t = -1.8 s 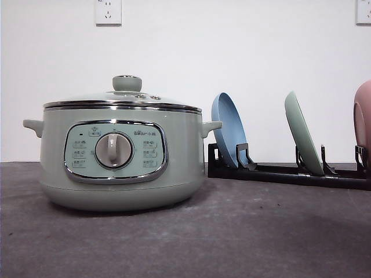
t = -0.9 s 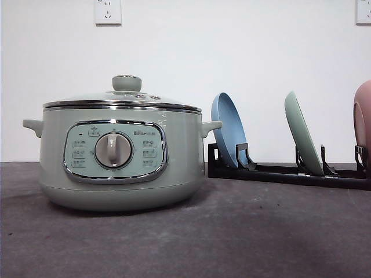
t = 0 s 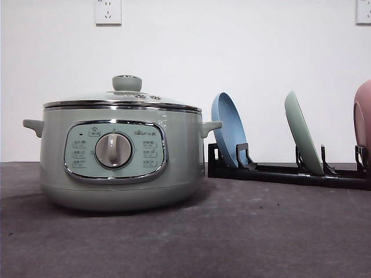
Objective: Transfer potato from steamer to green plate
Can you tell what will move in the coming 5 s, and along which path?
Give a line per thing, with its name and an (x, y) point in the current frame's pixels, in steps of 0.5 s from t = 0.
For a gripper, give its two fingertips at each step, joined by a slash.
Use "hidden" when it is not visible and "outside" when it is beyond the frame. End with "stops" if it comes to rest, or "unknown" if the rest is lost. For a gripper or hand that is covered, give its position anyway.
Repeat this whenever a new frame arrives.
green plate: (304, 134) (304, 134) (304, 134) (304, 134) (304, 134) (304, 134) (304, 134) (303, 134) (304, 120) (305, 82) (294, 52)
robot's right gripper: outside outside outside outside (282, 39)/(306, 49) (273, 83)/(296, 91) (278, 100)/(286, 102) (281, 101)/(282, 101) (279, 99)/(279, 99) (276, 50)/(276, 50) (266, 2)/(267, 2)

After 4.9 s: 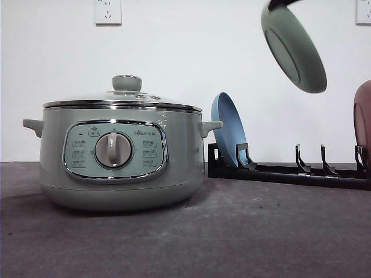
green plate: (294, 47) (297, 84) (300, 121) (302, 163) (300, 213) (302, 220) (303, 225) stops
robot's left gripper: outside outside outside outside outside outside outside outside outside outside (107, 33)/(136, 10)
robot's right gripper: (267, 11)/(267, 11) (283, 4)/(283, 4) (280, 68)/(280, 68) (263, 152)/(263, 152) (253, 225)/(253, 224) (242, 250)/(257, 234) (182, 104)/(200, 106) outside outside/(210, 3) outside/(213, 6) outside/(214, 8)

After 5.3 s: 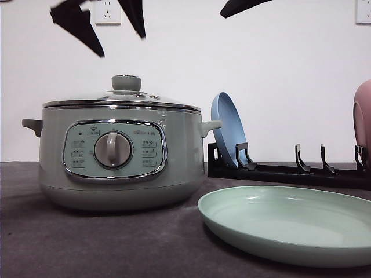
glass steamer lid with knob: (123, 98) (123, 98) (123, 98) (123, 98) (123, 98) (99, 81) (42, 52) (6, 49) (1, 49) stops
robot's left gripper: (127, 69)/(156, 54) (135, 103)/(164, 95) (140, 106)/(161, 101) (142, 106)/(155, 103) (148, 104)/(148, 104) (143, 78)/(144, 78) (76, 52)/(76, 52) (14, 46)/(14, 46) stops
robot's right gripper: outside/(214, 8) outside/(215, 8) outside/(215, 8) outside/(215, 9) outside/(216, 9) outside/(216, 9) outside/(216, 9) outside/(221, 17) outside/(193, 24) (120, 42)/(146, 61) (101, 114)/(130, 122)

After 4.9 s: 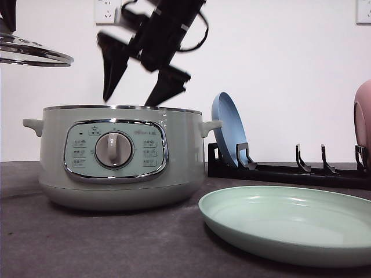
glass steamer lid with knob: (1, 49) (1, 49) (1, 49) (1, 48) (4, 47) (15, 46) (47, 43) (82, 38) (96, 36) (102, 38) (108, 54)
brown potato: hidden hidden hidden hidden (139, 94) (187, 23) (252, 45) (290, 107) (298, 181) (301, 205) (298, 206)
robot's left gripper: (13, 46)/(13, 46) (13, 46)/(13, 46) (13, 46)/(13, 46) (13, 46)/(13, 46) (19, 46)/(19, 46) (28, 45)/(28, 45) (62, 43)/(62, 43) (107, 36)/(107, 36) (120, 33)/(120, 33) (128, 32)/(128, 32) (134, 56)/(134, 56)
robot's right gripper: (102, 100)/(131, 110) (98, 138)/(128, 143) (98, 151)/(125, 154) (103, 155)/(112, 156) (117, 96)/(126, 98) (174, 10)/(182, 15) (240, 29)/(248, 33) (272, 115)/(282, 118) (283, 190)/(298, 195) (272, 201)/(310, 212) (261, 120)/(299, 133)

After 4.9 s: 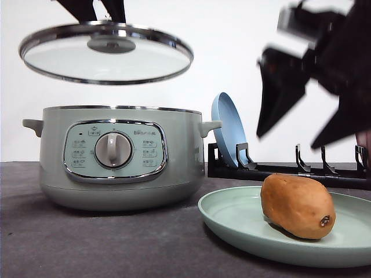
glass steamer lid with knob: (106, 52) (115, 64) (118, 80) (121, 93) (122, 96) stops
robot's left gripper: (132, 48)/(132, 48) (140, 60)/(140, 60) (144, 83)/(144, 83) (147, 99)/(147, 99) (147, 99)/(147, 99) (147, 103)/(148, 103) (136, 105)/(158, 100) (125, 30)/(146, 18) outside outside outside
robot's right gripper: (262, 147)/(302, 159) (264, 54)/(299, 71) (276, 39)/(312, 56) (276, 39)/(313, 57) (276, 39)/(313, 57) (276, 39)/(313, 57) (276, 39)/(313, 57) (273, 42)/(309, 62) (267, 38)/(300, 71) (285, 56)/(285, 56) (285, 56)/(285, 56)

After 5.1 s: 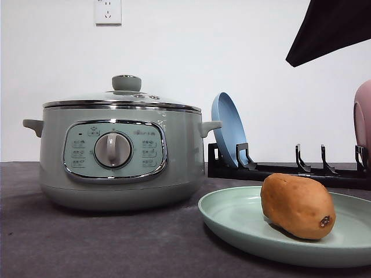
robot's right gripper: (285, 56)/(285, 56) (285, 56)/(285, 56) (285, 56)/(285, 56) (285, 56)/(285, 56) (285, 56)/(285, 56) (285, 56)/(285, 56) (285, 56)/(285, 56) (285, 55)/(285, 55) (291, 50)/(291, 50) outside outside

